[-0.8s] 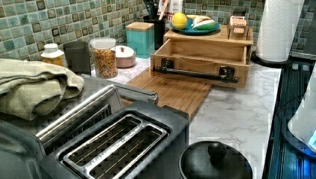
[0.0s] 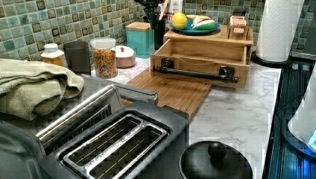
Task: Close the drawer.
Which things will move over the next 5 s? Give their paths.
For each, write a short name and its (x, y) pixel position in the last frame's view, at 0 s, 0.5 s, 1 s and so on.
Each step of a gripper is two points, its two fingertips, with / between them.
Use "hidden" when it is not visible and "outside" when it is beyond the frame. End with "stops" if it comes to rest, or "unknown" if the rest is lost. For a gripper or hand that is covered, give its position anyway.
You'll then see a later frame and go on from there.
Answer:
wooden drawer with black handle: (201, 62) (201, 62) (201, 62) (201, 62) (201, 62) (202, 61) (203, 57) (205, 54) (207, 50) (208, 47) (208, 46)
black robot gripper: (154, 29)/(152, 26) (156, 35)/(153, 32) (157, 42)/(155, 38) (159, 62)/(157, 57) (177, 80)/(174, 75) (180, 82)/(178, 77) (185, 76)/(183, 72) (190, 70)/(188, 66) (193, 65)/(192, 61) (196, 59)/(194, 55) (196, 58)/(195, 54)

